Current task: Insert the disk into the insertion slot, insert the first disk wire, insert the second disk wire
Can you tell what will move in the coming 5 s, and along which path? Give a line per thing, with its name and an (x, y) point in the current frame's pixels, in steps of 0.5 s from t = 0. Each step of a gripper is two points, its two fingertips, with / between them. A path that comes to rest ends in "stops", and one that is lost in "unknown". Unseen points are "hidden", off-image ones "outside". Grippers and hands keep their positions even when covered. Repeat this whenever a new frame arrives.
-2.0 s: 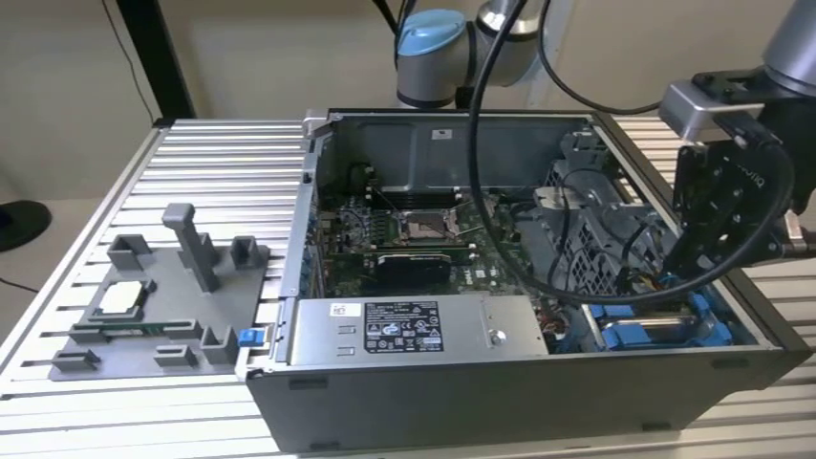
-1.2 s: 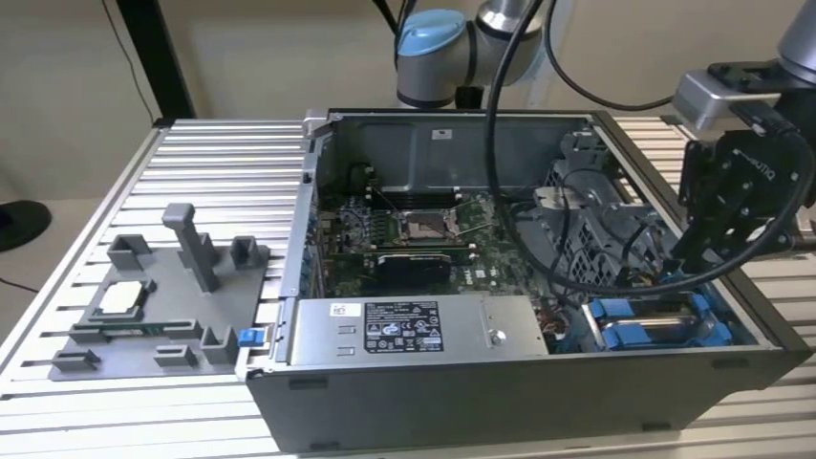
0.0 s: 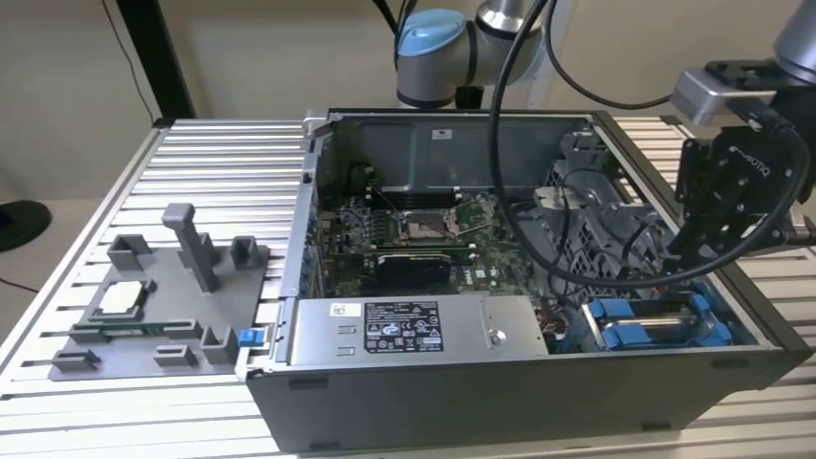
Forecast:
gripper: (672, 215)/(721, 282) (669, 213)/(717, 279) (667, 214)/(714, 280) (665, 216)/(711, 281) (664, 216)/(709, 281) (663, 217)/(709, 282) (677, 256)/(677, 256) (678, 254)/(678, 254) (681, 251)/(681, 251) (677, 252)/(677, 252) (674, 256)/(674, 256)

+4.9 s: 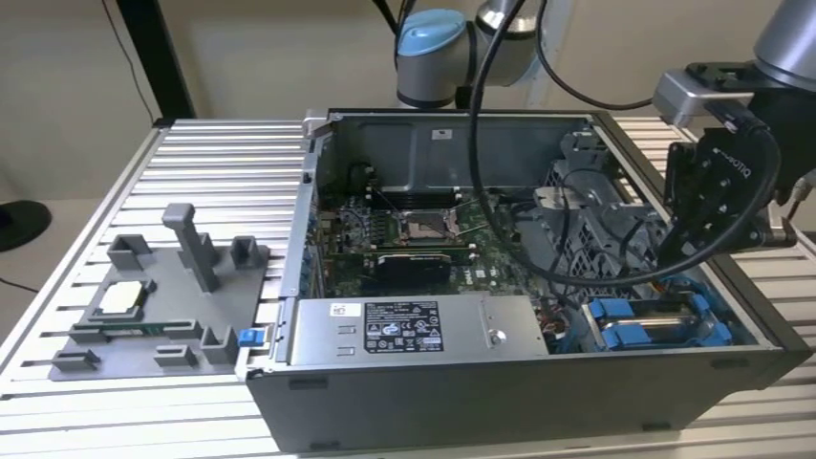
gripper: (675, 255)/(675, 255) (674, 260)/(674, 260) (673, 266)/(673, 266) (673, 272)/(673, 272) (673, 275)/(673, 275) (672, 274)/(672, 274) (672, 276)/(672, 276) stops

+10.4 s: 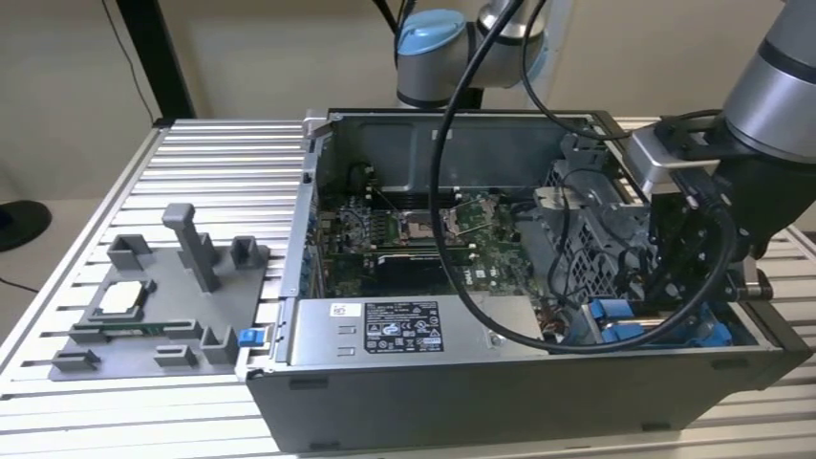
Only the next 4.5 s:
gripper: (660, 293)/(660, 293) (654, 274)/(673, 308) (648, 249)/(690, 324) (652, 244)/(695, 319) (657, 236)/(702, 312) (663, 227)/(710, 304) (669, 218)/(718, 295) (674, 211)/(726, 288) (680, 203)/(733, 281) (684, 196)/(740, 274)

